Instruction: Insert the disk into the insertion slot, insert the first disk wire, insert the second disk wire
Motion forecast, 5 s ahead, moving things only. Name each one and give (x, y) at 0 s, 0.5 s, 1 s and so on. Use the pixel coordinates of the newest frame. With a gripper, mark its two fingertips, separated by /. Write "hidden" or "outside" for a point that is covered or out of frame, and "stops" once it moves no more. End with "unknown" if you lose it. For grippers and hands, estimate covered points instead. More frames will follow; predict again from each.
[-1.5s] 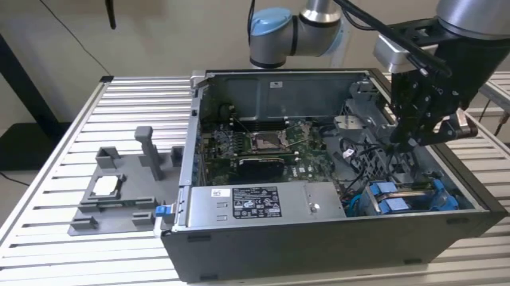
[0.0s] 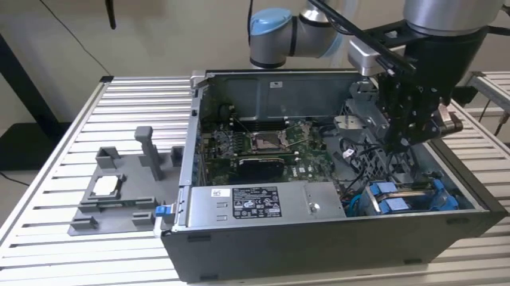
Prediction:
gripper: (391, 142)/(397, 150) (387, 141)/(394, 149) (383, 143)/(390, 150) (383, 143)/(390, 150) (382, 144)/(388, 151) (382, 145)/(388, 153) (382, 147)/(387, 154) (383, 149)/(386, 153) (383, 150)/(386, 153) (385, 153)/(388, 156) (392, 162)/(394, 164)

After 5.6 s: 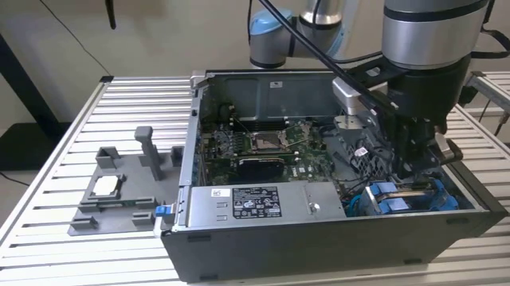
gripper: (401, 171)/(403, 174) (400, 168)/(402, 171) (401, 168)/(404, 171) (405, 172)/(408, 175) (410, 175)/(413, 178) (413, 177)/(416, 180) (412, 177)/(414, 181) (412, 178)/(414, 182) (410, 178)/(412, 181) stops

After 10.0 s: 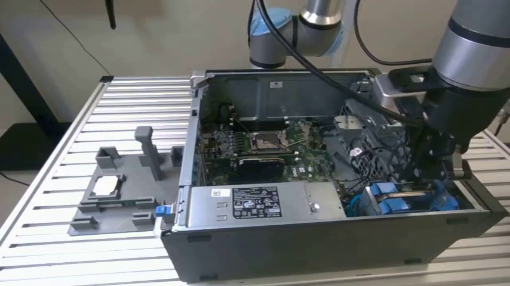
gripper: (411, 178)/(411, 178) (413, 171)/(414, 172) (412, 161)/(416, 169) (408, 155)/(412, 163) (405, 149)/(410, 157) (401, 144)/(409, 159) (396, 146)/(405, 161) (387, 149)/(396, 164) (385, 149)/(393, 164) (386, 153)/(390, 160) (388, 153)/(392, 159)

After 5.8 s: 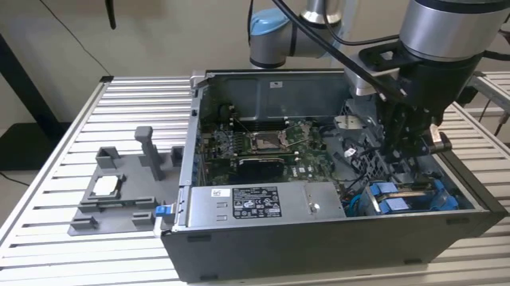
black disk cable: (372, 152) (373, 153) (375, 154) (379, 156) (382, 159) stops
gripper: (386, 153)/(390, 160) (385, 154)/(390, 161) (388, 158)/(390, 160) (396, 162)/(398, 165) (402, 167)/(404, 170) (405, 173)/(407, 177) (405, 177)/(408, 180) stops

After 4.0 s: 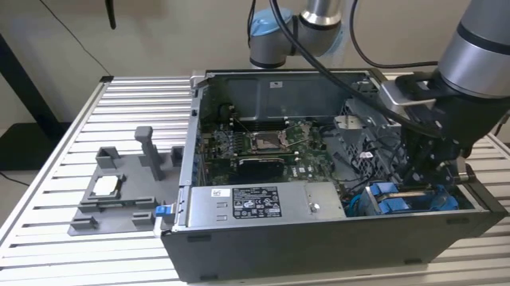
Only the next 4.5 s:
gripper: (406, 178)/(408, 182) (406, 178)/(408, 181) (406, 179)/(407, 182) (406, 180)/(407, 183) (405, 182)/(406, 185) (403, 181)/(407, 188) stops

